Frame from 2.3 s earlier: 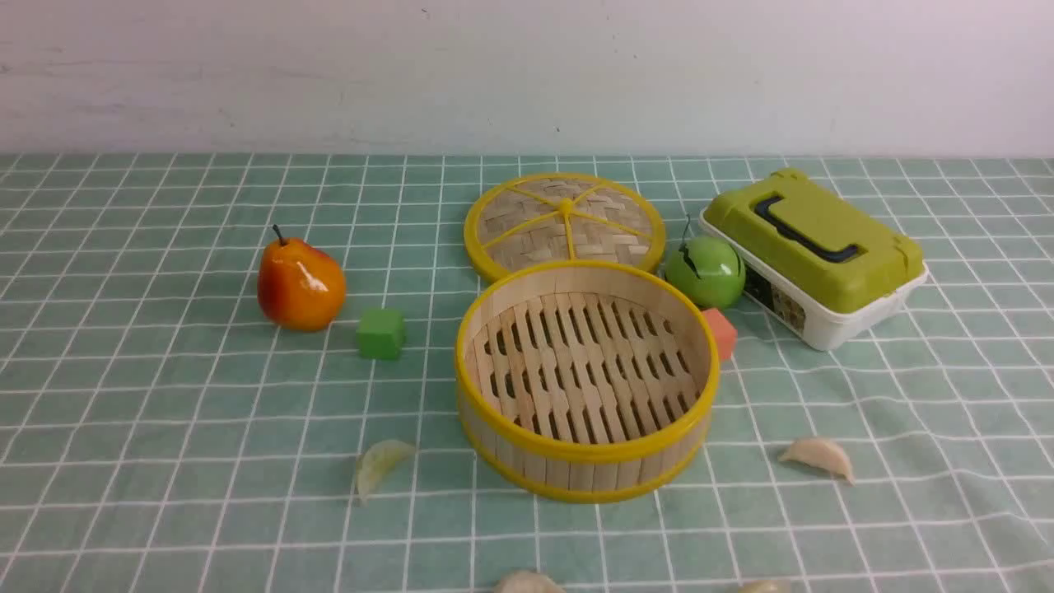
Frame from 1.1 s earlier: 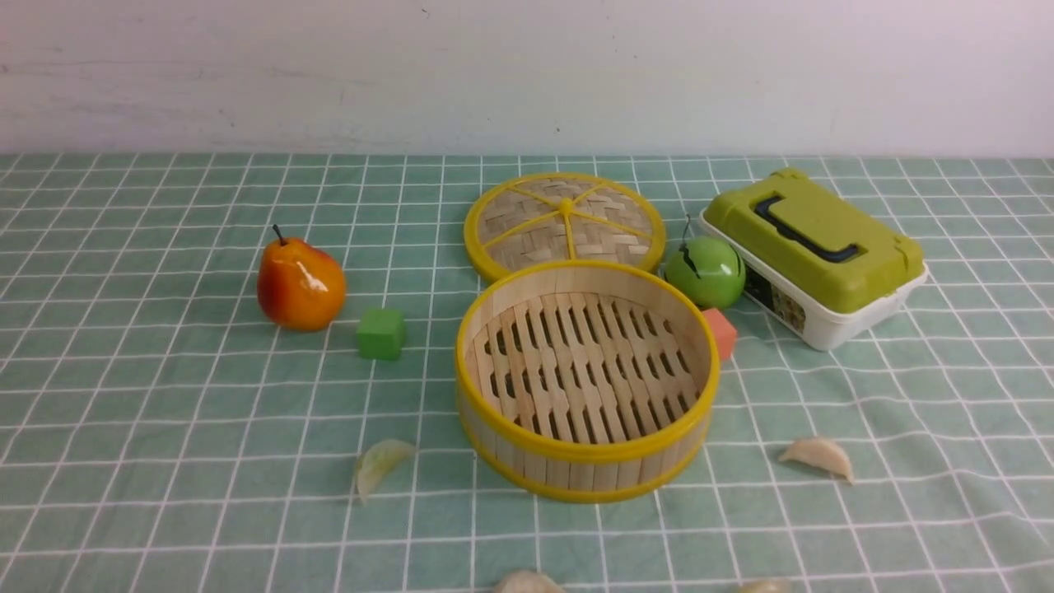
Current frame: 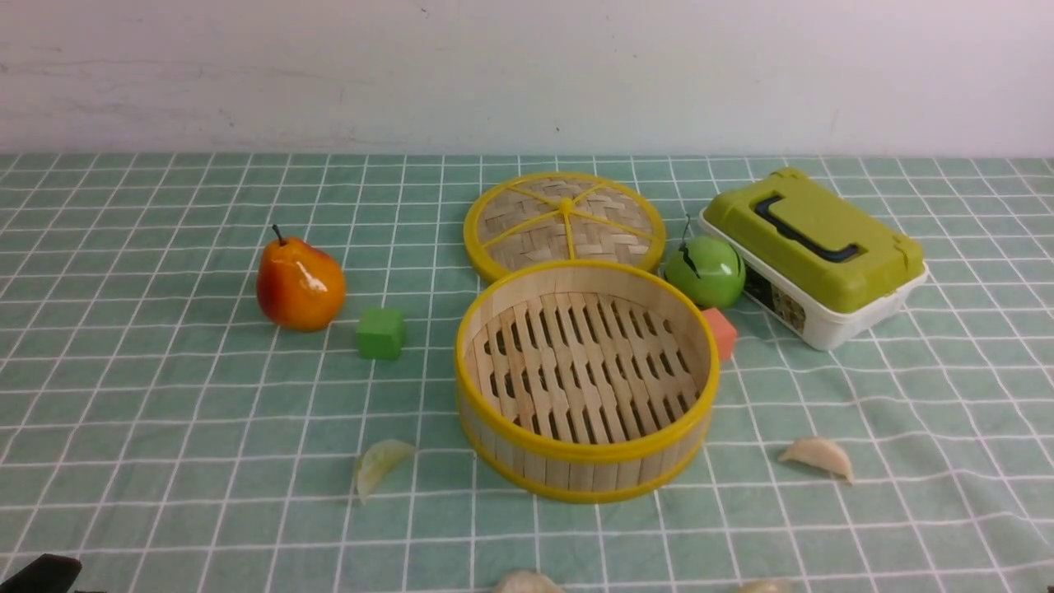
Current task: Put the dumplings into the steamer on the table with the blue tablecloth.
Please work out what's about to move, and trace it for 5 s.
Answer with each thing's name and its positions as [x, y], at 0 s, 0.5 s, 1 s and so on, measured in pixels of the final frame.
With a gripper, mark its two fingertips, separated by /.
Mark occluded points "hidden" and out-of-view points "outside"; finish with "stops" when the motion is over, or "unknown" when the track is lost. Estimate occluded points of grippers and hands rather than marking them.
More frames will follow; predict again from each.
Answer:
pale green dumpling: [380, 466] [380, 466] [380, 466] [379, 467] [396, 412] [526, 340] [594, 332] stops
cream dumpling: [529, 586] [529, 586] [529, 586] [529, 586] [529, 586] [529, 586] [529, 586] [529, 586] hidden hidden [552, 432]
robot's left gripper: outside/[62, 573] [64, 515]/[64, 515] [244, 463]/[252, 466] [336, 445]/[395, 472] [376, 462]/[400, 471] [576, 267]/[605, 272] [590, 331]/[622, 337] [517, 232]/[588, 254] [442, 488]/[507, 527] [500, 582]/outside [547, 414]/[574, 428]
robot's right gripper: outside outside [964, 588]/[965, 588] [962, 589]/[963, 588] [966, 588]/[969, 586] [966, 589]/[970, 586] [966, 591]/[972, 589] [952, 573]/[959, 569] stops

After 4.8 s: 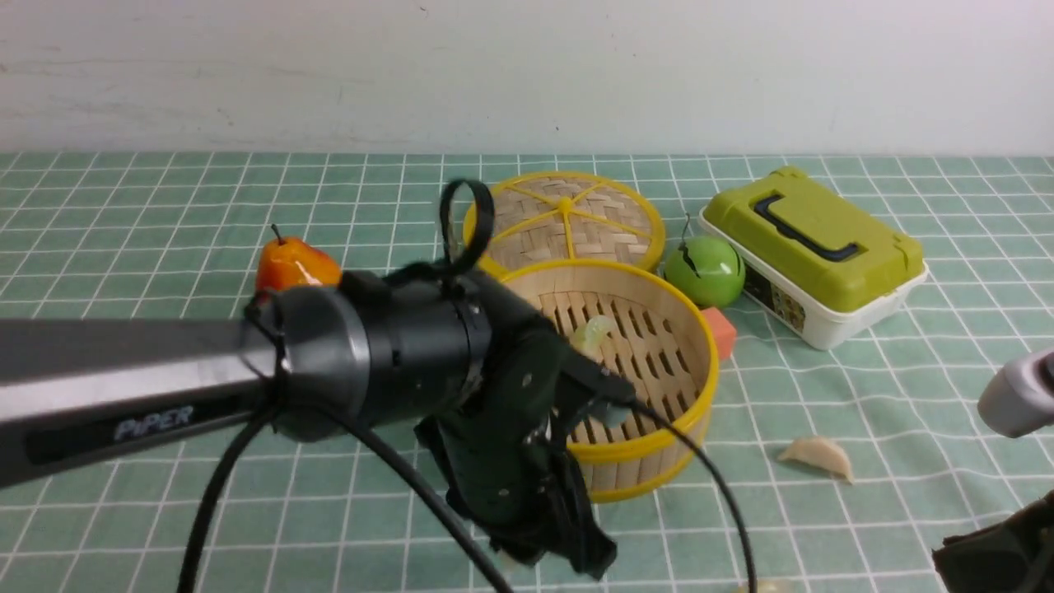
cream dumpling: [520, 550] [543, 375] [540, 350] stops
pale yellow dumpling: [764, 588] [764, 588] [764, 588] [764, 588] [764, 588] [764, 588] [764, 588] [764, 588] hidden hidden [761, 537]
robot's left gripper: [512, 541]/[535, 560] [524, 301]/[550, 305] [510, 337]/[565, 349] [723, 489]/[791, 546] [716, 555]/outside [488, 533]/[488, 533] outside outside outside outside outside
robot's right gripper: [945, 569]/[956, 563] [944, 569]/[957, 562] [958, 577]/[972, 568] outside outside outside outside [705, 588]/[784, 579] outside outside/[764, 589] outside/[751, 586]

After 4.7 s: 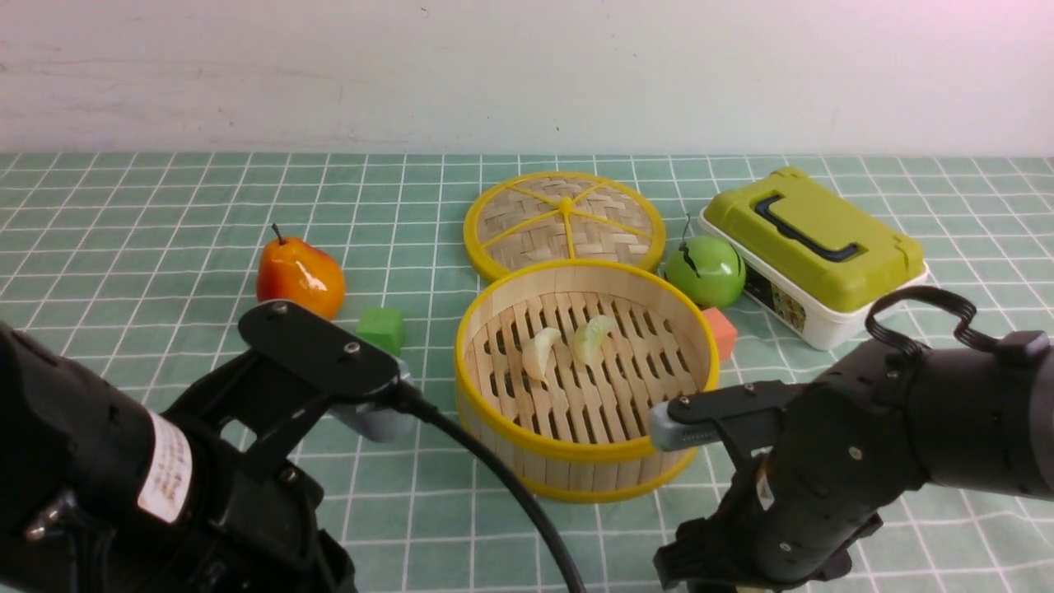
pale yellow dumpling: hidden [761, 537] [618, 415] [583, 382] stops
beige dumpling: hidden [819, 456] [819, 456] [819, 456] [819, 456] [827, 452] [758, 418] [636, 395] [629, 387] stops
robot's right gripper: outside/[760, 578] [721, 536]/[754, 523] [564, 369]/[593, 358] [567, 367]/[626, 338] [811, 444]/[863, 410] [804, 460]/[826, 439] [730, 353]/[754, 338] [616, 390]/[640, 379] [645, 281]/[679, 268] [828, 278]/[828, 278] [964, 296]/[964, 296]

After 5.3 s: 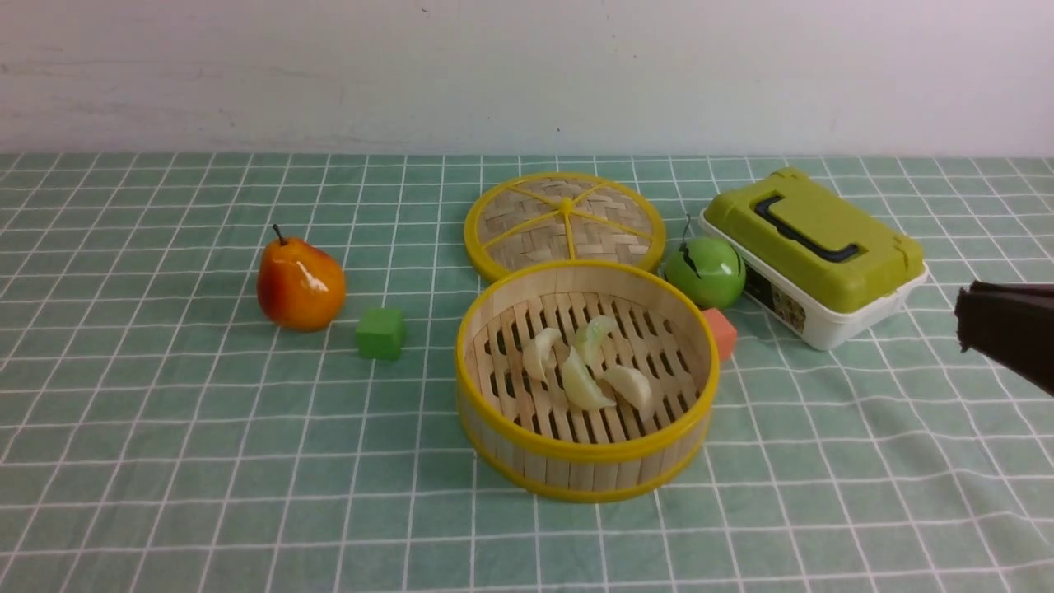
robot's right gripper: [962, 305]/[963, 305] [981, 351]/[983, 350] outside outside outside outside outside stops

